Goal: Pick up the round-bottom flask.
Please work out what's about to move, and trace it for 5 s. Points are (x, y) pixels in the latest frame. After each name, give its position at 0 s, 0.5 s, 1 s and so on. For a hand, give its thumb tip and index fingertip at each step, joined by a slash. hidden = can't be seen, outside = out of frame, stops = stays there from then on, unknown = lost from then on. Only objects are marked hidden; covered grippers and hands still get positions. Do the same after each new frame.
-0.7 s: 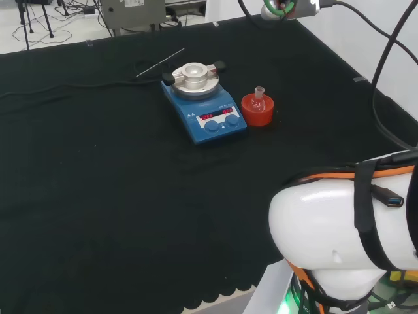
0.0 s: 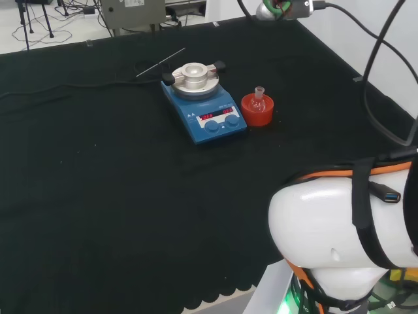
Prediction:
white robot hand: outside outside outside (252, 12)/(267, 3) (253, 22)/(268, 10) (256, 34)/(269, 20) (261, 53)/(273, 39) (265, 69)/(276, 54) (261, 82)/(272, 65) (259, 89)/(271, 72) (259, 94)/(271, 76)

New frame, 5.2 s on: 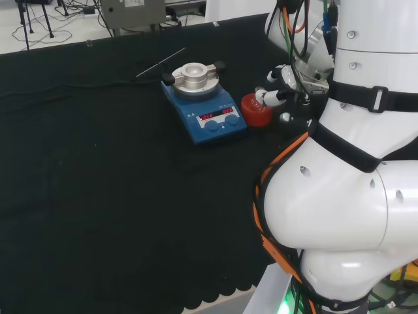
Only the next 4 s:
clear round-bottom flask: (258, 101) (258, 101) (258, 101) (258, 101) (258, 101) (258, 100) (258, 98) (258, 94) (257, 90)
white robot hand: (259, 95)/(270, 78) (255, 97)/(266, 80) (254, 99)/(264, 82) (254, 98)/(262, 87) (253, 97)/(261, 88) (252, 97)/(259, 88) (251, 95)/(258, 86) (251, 90)/(258, 81) (251, 86)/(257, 77)

